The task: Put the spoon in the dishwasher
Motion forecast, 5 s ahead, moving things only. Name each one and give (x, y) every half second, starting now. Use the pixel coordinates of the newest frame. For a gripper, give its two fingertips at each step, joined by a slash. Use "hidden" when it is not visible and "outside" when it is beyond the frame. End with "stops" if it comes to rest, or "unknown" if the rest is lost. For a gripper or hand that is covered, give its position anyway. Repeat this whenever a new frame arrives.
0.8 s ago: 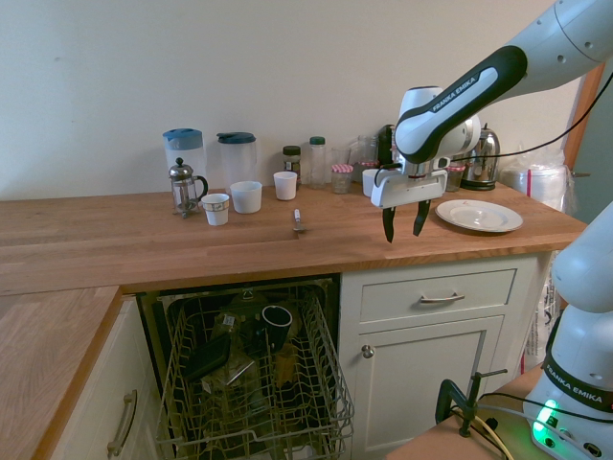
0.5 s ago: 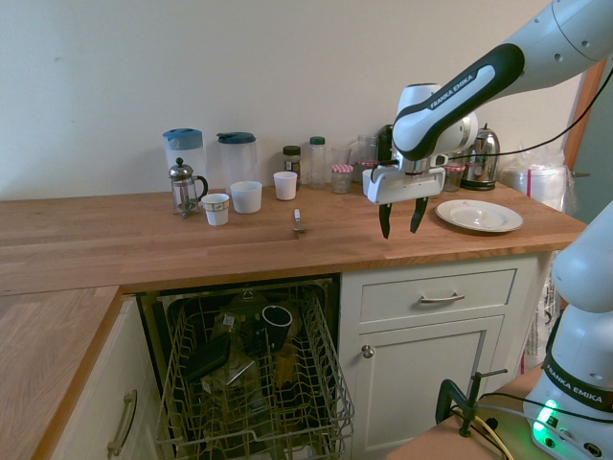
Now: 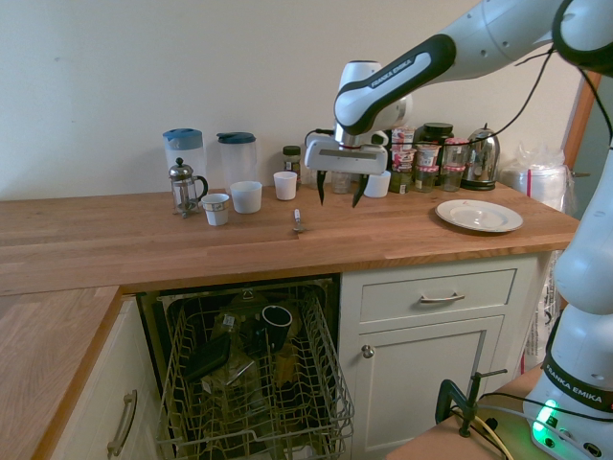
metal spoon with white handle: (298, 220) (298, 220) (298, 220) (298, 220) (298, 220) (298, 219) (299, 213) (300, 206) (303, 227) (308, 273) (310, 319)
robot gripper with black fingers: (322, 205)/(353, 207) (289, 205)/(318, 208) (285, 216)/(314, 217) (286, 224)/(311, 225) (291, 225)/(308, 226) (295, 225)/(304, 225) (297, 220)/(304, 220) (298, 215)/(303, 215) (301, 235)/(305, 235) (305, 277)/(310, 277) (307, 323)/(313, 322)

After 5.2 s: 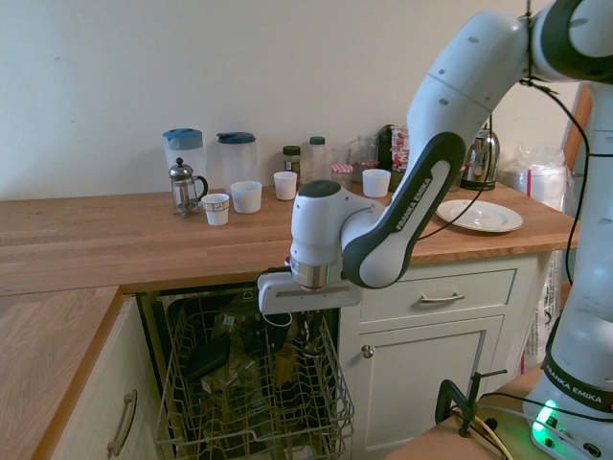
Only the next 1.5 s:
metal spoon with white handle: (309, 338) (297, 372) (293, 387) (288, 404)
robot gripper with black fingers: (306, 343)/(312, 342) (295, 377)/(300, 376) (290, 392)/(296, 391) (275, 396)/(312, 391)

